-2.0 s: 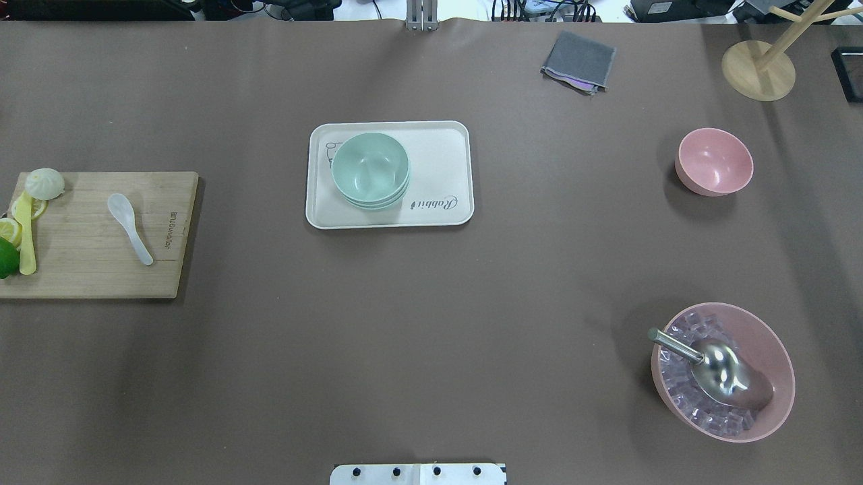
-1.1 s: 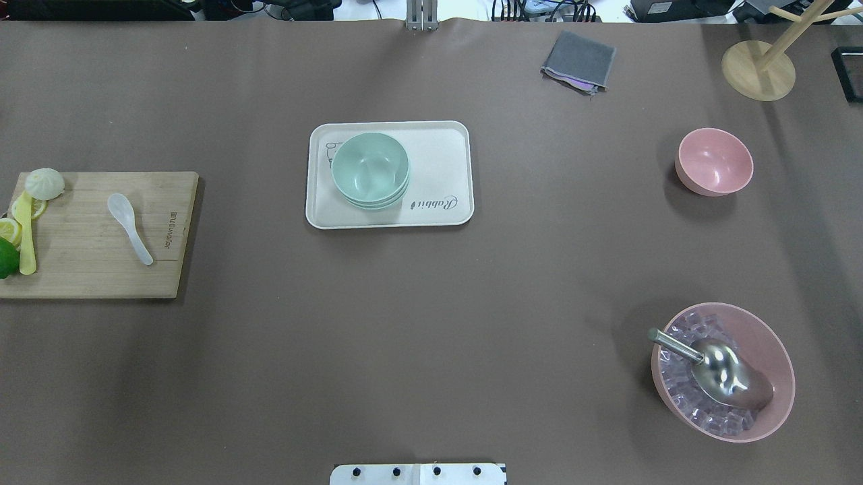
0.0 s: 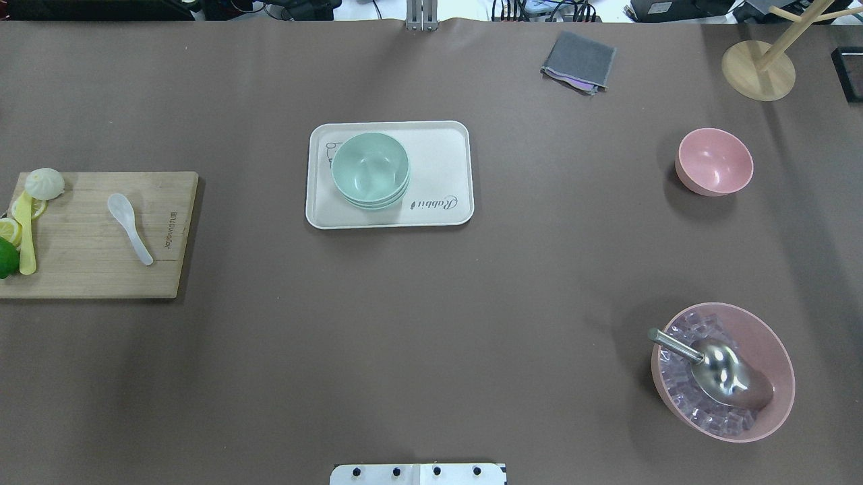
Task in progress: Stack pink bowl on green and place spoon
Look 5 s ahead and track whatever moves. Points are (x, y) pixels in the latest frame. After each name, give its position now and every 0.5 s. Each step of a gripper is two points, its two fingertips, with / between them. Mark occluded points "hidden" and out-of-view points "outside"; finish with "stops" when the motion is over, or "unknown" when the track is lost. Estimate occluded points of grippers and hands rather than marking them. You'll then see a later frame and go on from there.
robot's right gripper: outside outside outside outside outside outside (851, 137)/outside (758, 134)/(802, 128) (736, 154)/(779, 150) (738, 167)/(768, 164) (736, 166)/(739, 166)

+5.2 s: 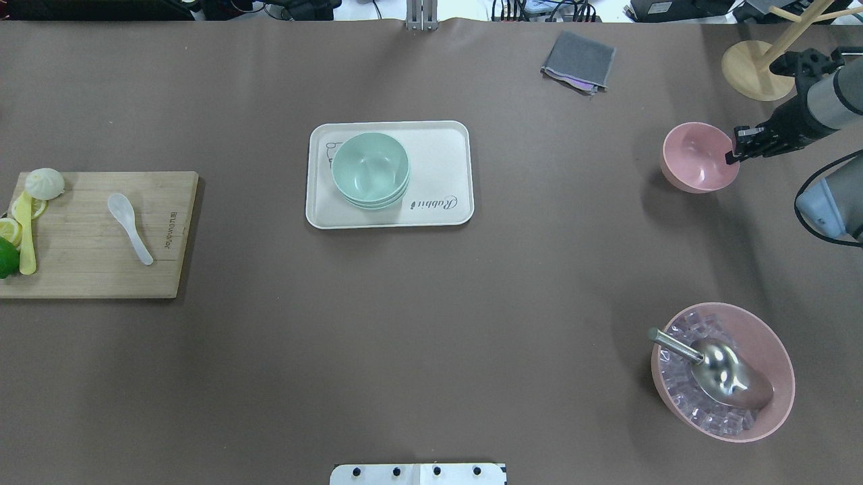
small pink bowl: (700, 158) (658, 119) (601, 96) (562, 88) (532, 80) (504, 73) (489, 78) (484, 81) (484, 80) (482, 77) (454, 92)
robot's left gripper: outside outside outside (11, 140)/(66, 124) (88, 197)/(139, 176) (101, 230)/(148, 211) (104, 238)/(147, 222) (118, 246)/(151, 234) (130, 247)/(149, 240) (130, 243)/(140, 240) (136, 232)/(146, 228)
robot's right gripper: (728, 160)/(730, 160) (690, 123)/(692, 124) (629, 106)/(631, 106) (584, 95)/(586, 95) (561, 85)/(563, 86) (538, 86)/(541, 87) (524, 91)/(526, 92) (519, 92)/(521, 93) (519, 91)/(522, 92) (518, 90)/(521, 91) (494, 99)/(496, 100)

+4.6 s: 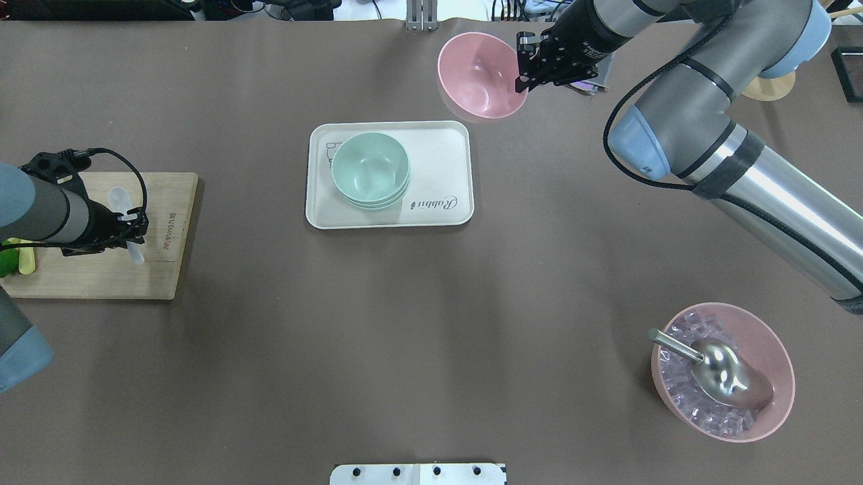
small pink bowl: (481, 77) (446, 97) (401, 122) (370, 142) (367, 149) (367, 156) (369, 162) stops
white spoon: (127, 222) (136, 210) (142, 205) (147, 202) (147, 202) (147, 202) (148, 201) (171, 190) (242, 170) (322, 160) (365, 181)
robot's left gripper: (130, 242)/(139, 239) (140, 229)/(149, 225) (147, 223)/(156, 219) (150, 222)/(160, 218) (150, 222)/(160, 218) (150, 222)/(159, 218) (150, 222)/(159, 218) (168, 212)/(177, 208) (249, 178)/(258, 172) (328, 170)/(337, 163) (372, 190)/(381, 184)
robot's right gripper: (517, 90)/(519, 91) (483, 106)/(485, 106) (438, 137)/(440, 137) (410, 149)/(412, 149) (403, 156)/(406, 156) (404, 160)/(406, 160) (397, 160)/(418, 161) (386, 140)/(436, 145) (431, 112)/(480, 120) (501, 97)/(548, 103) (535, 93)/(582, 96)

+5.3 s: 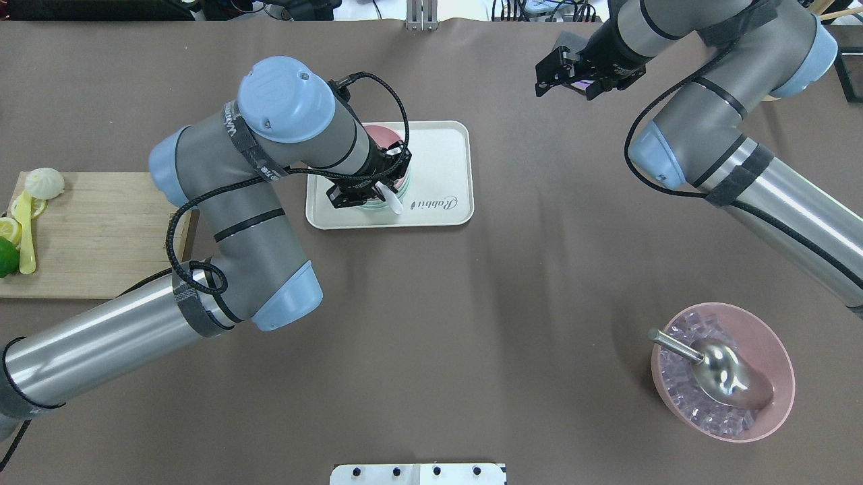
robot's left gripper: (383, 194)/(392, 188) (384, 194)/(393, 188) (375, 193)/(398, 176) (325, 178)/(372, 149) (224, 153)/(280, 142) (130, 149)/(189, 142) (25, 167)/(85, 169) outside outside outside outside
robot's right gripper: (538, 93)/(584, 96) (538, 93)/(584, 96) (538, 94)/(584, 97) (564, 92)/(610, 94) (654, 94)/(703, 82) (751, 109)/(799, 90) (812, 114)/(861, 97) outside outside outside outside

